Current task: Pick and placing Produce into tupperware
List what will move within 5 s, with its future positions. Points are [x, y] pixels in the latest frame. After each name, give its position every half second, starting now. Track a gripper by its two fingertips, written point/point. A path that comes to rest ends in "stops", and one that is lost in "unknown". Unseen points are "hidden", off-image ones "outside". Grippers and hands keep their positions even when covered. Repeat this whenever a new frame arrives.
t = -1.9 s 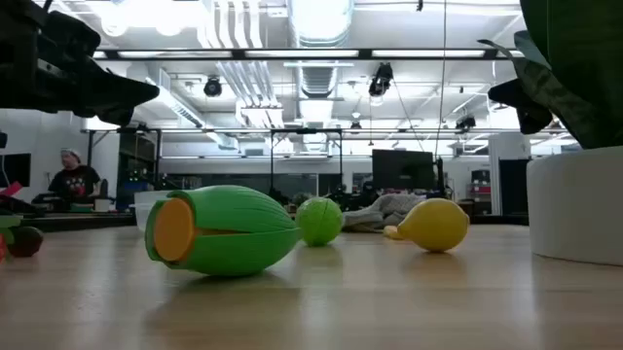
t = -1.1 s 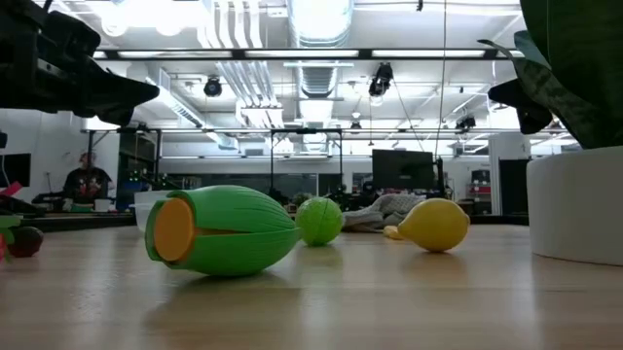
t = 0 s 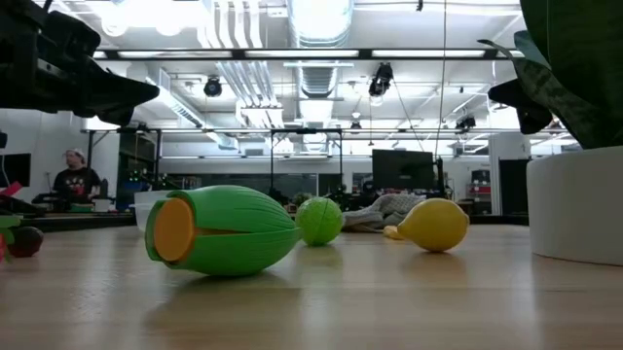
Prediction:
robot's left gripper: [154, 99]/[154, 99] [154, 99]/[154, 99] [154, 99]/[154, 99] [155, 99]/[155, 99] [155, 99]/[155, 99] [159, 72]/[159, 72] [162, 73]/[161, 72] stops
robot's right gripper: [489, 95]/[489, 95] [489, 95]/[489, 95] [489, 95]/[489, 95] [489, 95]/[489, 95] [489, 93]/[488, 93] [484, 69]/[481, 74] [481, 60]/[476, 70] [433, 20]/[433, 34] [360, 13]/[368, 30] [360, 79]/[374, 86] [372, 127]/[387, 129]

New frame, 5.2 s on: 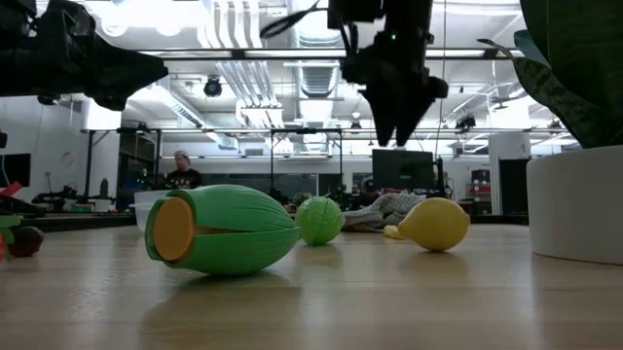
small yellow toy fruit piece: [398, 232] [398, 232] [398, 232] [401, 232] [404, 231] [394, 223] [363, 203] [294, 159] [235, 166] [226, 182] [227, 183]
robot's right gripper: [383, 148]/[399, 147] [379, 195]/[398, 195] [370, 221]/[391, 223] [381, 238]/[403, 239] [392, 243]/[405, 243] [399, 244]/[400, 244] [348, 201]/[348, 201] [282, 158]/[282, 158] [226, 166]/[226, 167] [219, 183]/[219, 184] [223, 184]/[223, 184]

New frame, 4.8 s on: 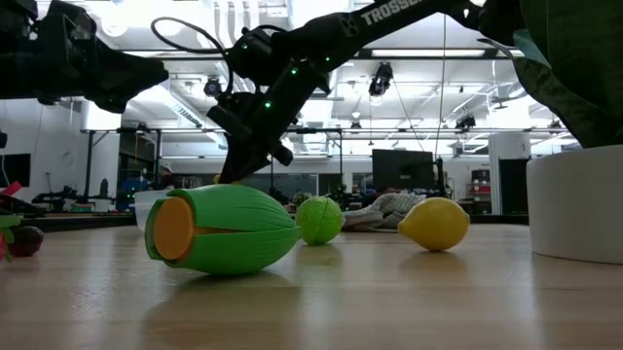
robot's right gripper: [223, 183]/[223, 184] [222, 184]/[224, 184] [218, 174]/[228, 176] [254, 121]/[261, 126] [294, 120]/[300, 122] [299, 122]/[307, 130] [305, 181]/[322, 186] [301, 236]/[319, 233] [305, 240]/[319, 237] [313, 241]/[321, 239] [316, 235]/[320, 234]

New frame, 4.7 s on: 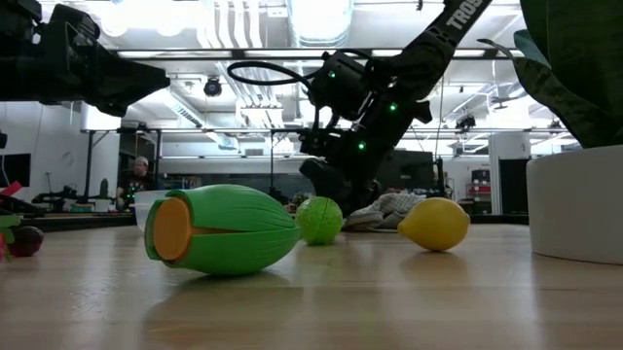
small red toy fruit: hidden hidden hidden [270, 128] [265, 123] [251, 144] hidden hidden hidden hidden hidden
robot's right gripper: [315, 241]/[320, 239] [311, 214]/[315, 213] [277, 158]/[281, 160] [261, 130]/[264, 131] [255, 117]/[258, 119] [241, 143]/[245, 144] [225, 190]/[229, 192] [226, 196]/[231, 197] [229, 185]/[238, 188] [280, 67]/[284, 76] outside

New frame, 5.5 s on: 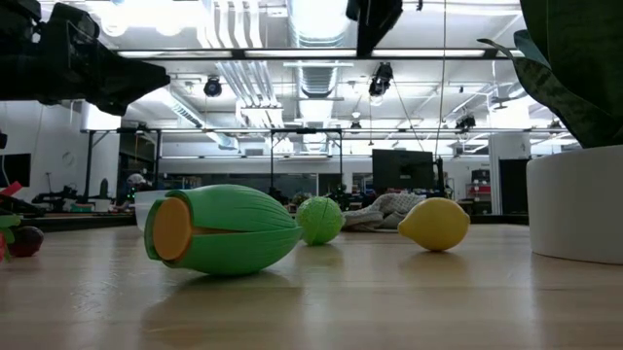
yellow lemon: [435, 225] [435, 225] [435, 225] [436, 225] [441, 226] [437, 226] [433, 226] [430, 226] [417, 209] [358, 159] [280, 125]
robot's right gripper: [370, 33]/[360, 58] [427, 139]/[404, 148] [433, 184]/[406, 185] [450, 226]/[421, 220] [468, 253]/[436, 247] [470, 256]/[440, 249] [462, 255]/[437, 249] [453, 256]/[433, 251] [447, 251]/[428, 247] [371, 176]/[363, 176] [265, 128]/[268, 131]

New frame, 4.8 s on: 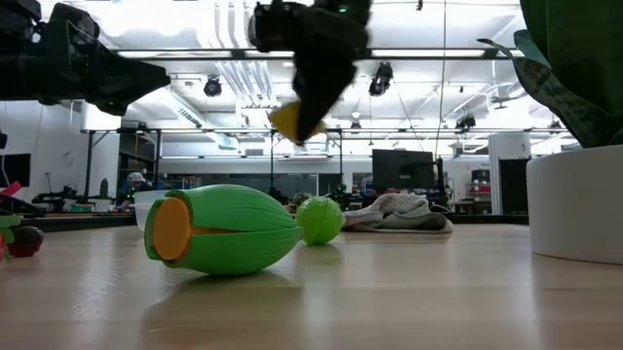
yellow lemon: [297, 122] [256, 130] [226, 151] [221, 177] [225, 182] hidden hidden hidden hidden hidden hidden
robot's left gripper: [167, 84]/[164, 79] [167, 84]/[164, 79] [167, 82]/[163, 77] [167, 82]/[163, 77] [167, 82]/[163, 77] [167, 82]/[163, 77] [167, 82]/[163, 77] [167, 82]/[163, 77] [167, 79]/[163, 74] [166, 64]/[162, 61] [166, 65]/[163, 62]
robot's right gripper: [298, 141]/[297, 144] [231, 123]/[237, 127] [211, 165]/[219, 166] [218, 196]/[226, 195] [221, 199]/[230, 198] [219, 198]/[231, 196] [233, 101]/[242, 108] [253, 10]/[262, 31] [280, 63]/[304, 79] [277, 150]/[321, 161] [275, 187]/[331, 192]

